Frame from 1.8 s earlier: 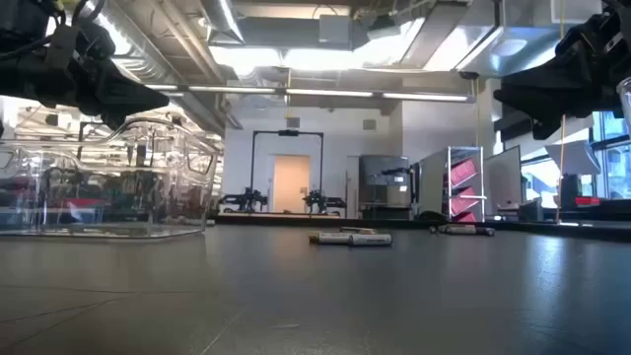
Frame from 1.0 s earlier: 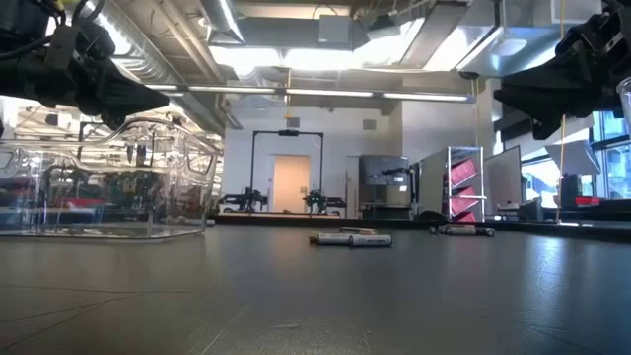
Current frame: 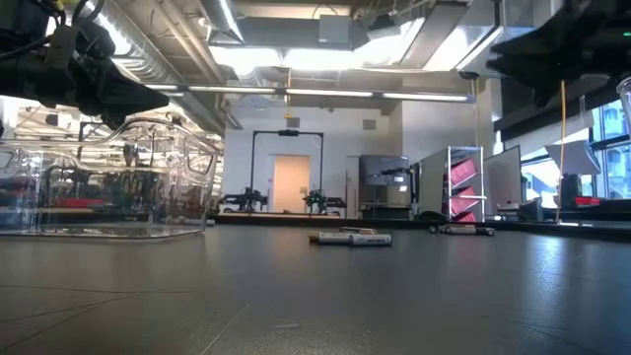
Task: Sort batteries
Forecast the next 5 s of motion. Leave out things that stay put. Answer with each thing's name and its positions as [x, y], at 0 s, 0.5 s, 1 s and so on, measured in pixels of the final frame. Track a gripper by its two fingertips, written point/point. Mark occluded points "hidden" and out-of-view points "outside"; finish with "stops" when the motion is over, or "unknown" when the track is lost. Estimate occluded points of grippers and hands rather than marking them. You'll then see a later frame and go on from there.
white battery: [461, 230] [461, 230] [461, 230] [461, 230] [461, 230] [465, 231] [471, 232] [478, 233] [485, 234] [494, 235] [508, 237]
right gripper: [491, 49]/[486, 64] [465, 154]/[475, 154] [473, 202]/[498, 200] [479, 230]/[506, 227] [481, 235]/[496, 234] [486, 200]/[493, 201] [491, 143]/[499, 144] [505, 77]/[512, 79] outside outside outside

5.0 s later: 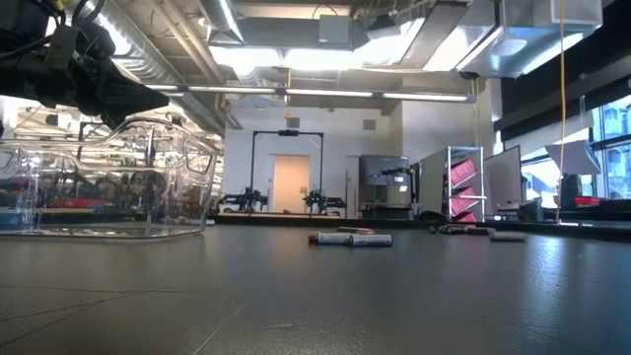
white battery: [508, 237] [525, 239] [551, 242] [579, 246] [614, 251] hidden hidden hidden hidden hidden hidden
right gripper: outside outside outside outside [588, 184]/[619, 177] [597, 202]/[622, 197] [614, 231]/[626, 228] [629, 260]/[629, 260] [629, 261]/[629, 261] [621, 261]/[629, 264] [629, 246]/[629, 248]

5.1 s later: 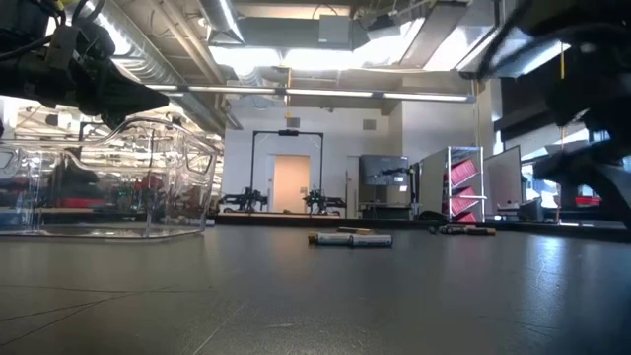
white battery: hidden hidden hidden hidden [562, 248] [597, 250] hidden hidden hidden hidden hidden
clear plastic bin: hidden hidden hidden [625, 149] [622, 152] [620, 156] [618, 167] [619, 172] [622, 171] [625, 164] [622, 138]
right gripper: [629, 242]/[629, 245] [629, 258]/[629, 260] [628, 262]/[629, 264] [546, 233]/[612, 247] [535, 235]/[592, 244] [527, 236]/[569, 243] [524, 207]/[556, 210] [548, 191]/[573, 192] [589, 197]/[605, 198] [621, 202]/[629, 202] outside

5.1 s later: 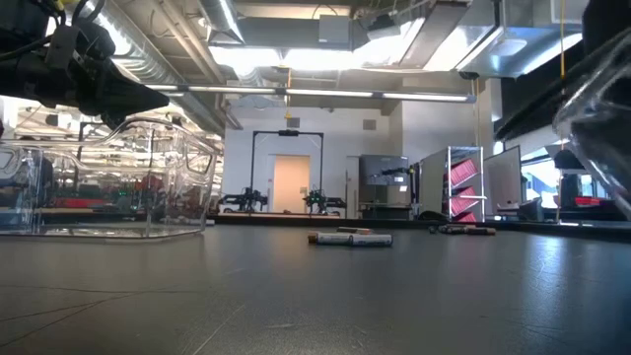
white battery: hidden hidden hidden [541, 212] [477, 238] [478, 239] [480, 238] [524, 43] hidden hidden hidden
right gripper: outside outside outside [537, 212]/[545, 214] [471, 230]/[479, 235] [460, 238]/[465, 244] [467, 236]/[471, 241] [519, 44]/[525, 47] outside outside outside

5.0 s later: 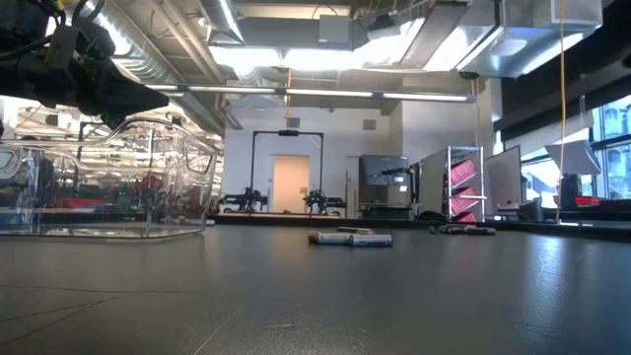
clear plastic bin: hidden hidden hidden [576, 184] [557, 188] [537, 192] stops
right gripper: outside outside outside [538, 178]/[548, 179] [514, 134]/[525, 132] [491, 91]/[503, 85] outside outside outside outside outside

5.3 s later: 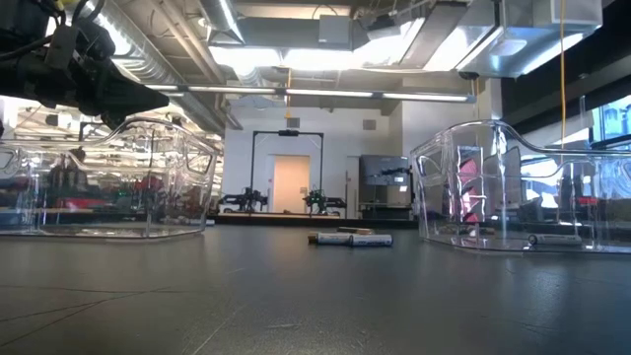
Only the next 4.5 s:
right gripper: outside outside outside outside outside outside outside outside [481, 110]/[489, 112] [485, 190]/[499, 194]

